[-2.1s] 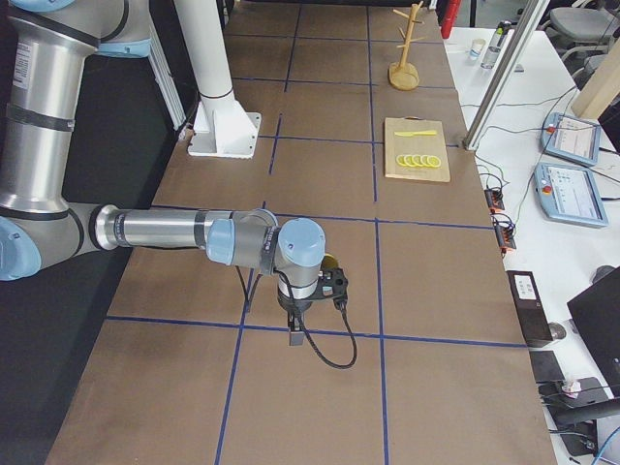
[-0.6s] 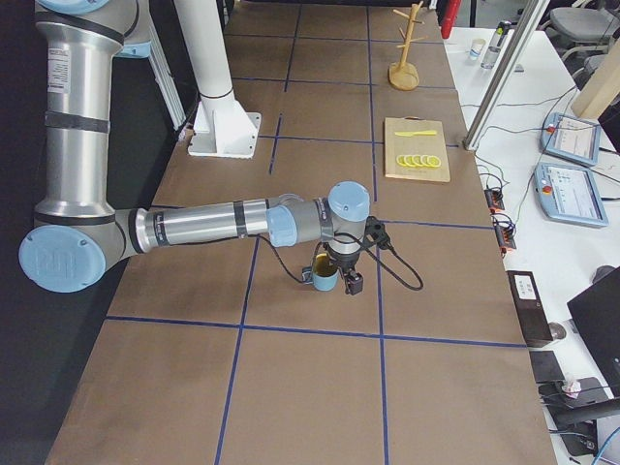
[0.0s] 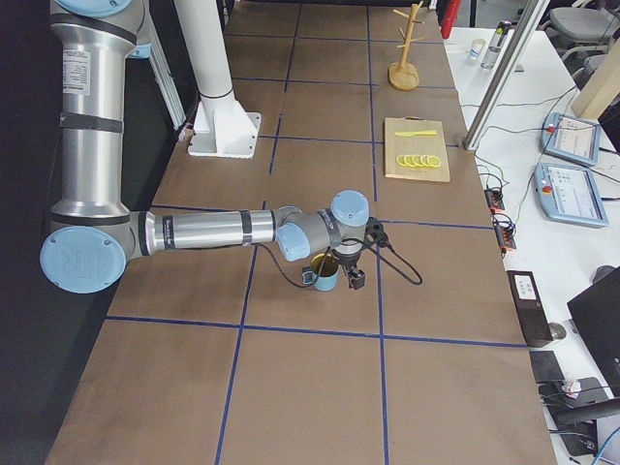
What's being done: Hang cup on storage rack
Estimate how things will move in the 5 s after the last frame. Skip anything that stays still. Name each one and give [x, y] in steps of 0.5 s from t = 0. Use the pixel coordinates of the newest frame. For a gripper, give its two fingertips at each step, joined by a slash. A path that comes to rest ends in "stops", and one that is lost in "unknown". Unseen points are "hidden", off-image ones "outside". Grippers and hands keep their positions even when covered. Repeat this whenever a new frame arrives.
blue cup with yellow inside: [325, 272] [325, 272] [325, 272] [331, 258] [342, 232] [349, 202] [345, 167] [341, 141] [335, 133] [331, 128] [331, 130]
robot's right gripper: [336, 262]/[352, 286] [332, 266]/[346, 290] [328, 272]/[341, 294] [335, 281]/[337, 285] [342, 259]/[343, 260] [351, 207]/[351, 208] [345, 162]/[345, 163] [334, 140]/[334, 140] [328, 131]/[327, 131] [326, 134]/[325, 134] [330, 128]/[324, 136]

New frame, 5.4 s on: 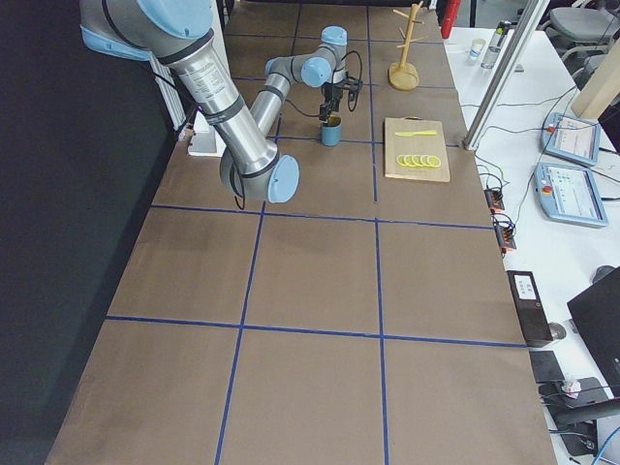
robot's left gripper: outside/[339, 5] outside/[339, 5] outside/[340, 5] outside/[343, 4] outside/[349, 4] outside/[353, 4] [365, 24]/[353, 29] [363, 44]/[348, 48] [355, 71]/[338, 75] [339, 100]/[321, 102] [331, 116]/[312, 118]
robot's right gripper: [335, 114]/[326, 128] [350, 129]/[347, 147] [357, 186]/[362, 208] [335, 246]/[343, 274] [312, 276]/[317, 308] stops

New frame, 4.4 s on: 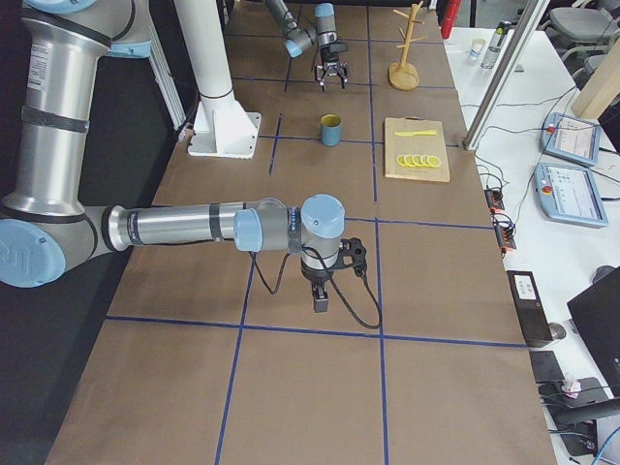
blue cup with yellow inside: [330, 131] [330, 131] [330, 131] [330, 131] [330, 131] [331, 129] [340, 120] [359, 105] [387, 80] [404, 57] [421, 34]
robot's left gripper: [341, 96]/[323, 98] [332, 114]/[313, 116] [330, 123]/[311, 126] [330, 127]/[313, 131] [328, 130]/[319, 132] [327, 129]/[323, 130] [332, 121]/[328, 122] [351, 108]/[349, 108] [376, 87]/[377, 85] [399, 56]/[402, 52] [418, 31]/[422, 26]

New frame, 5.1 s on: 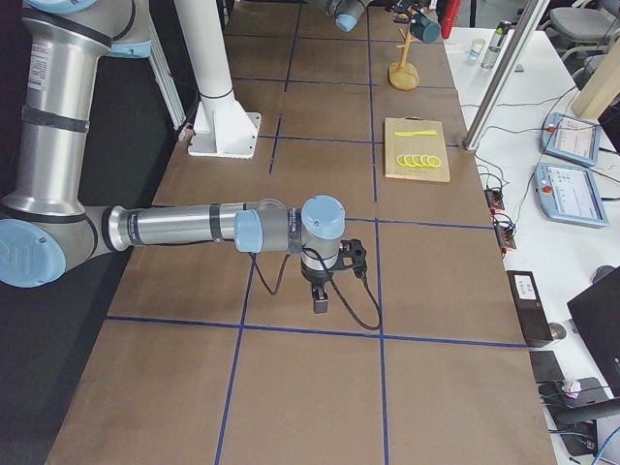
robot's left gripper: [421, 27]/[425, 22] [429, 16]/[432, 11] [425, 15]/[428, 11] [421, 15]/[424, 11] [417, 18]/[420, 14] [415, 20]/[418, 16] [413, 22]/[417, 18] [407, 28]/[420, 10] [404, 24]/[419, 4] [394, 30]/[409, 13] [381, 27]/[386, 19]

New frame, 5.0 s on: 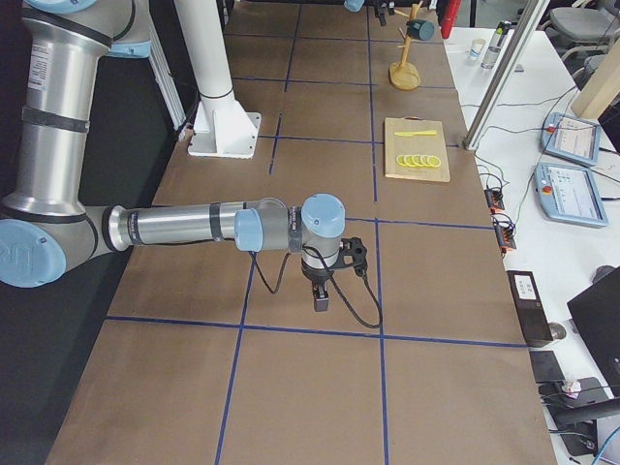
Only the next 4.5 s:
robot's left gripper: [381, 28]/[387, 18] [375, 28]/[372, 23] [386, 18]/[380, 18] [387, 13]/[379, 21] [380, 5]/[371, 14] outside/[364, 7] outside/[359, 5] outside/[353, 2] outside/[351, 0] outside/[346, 1]

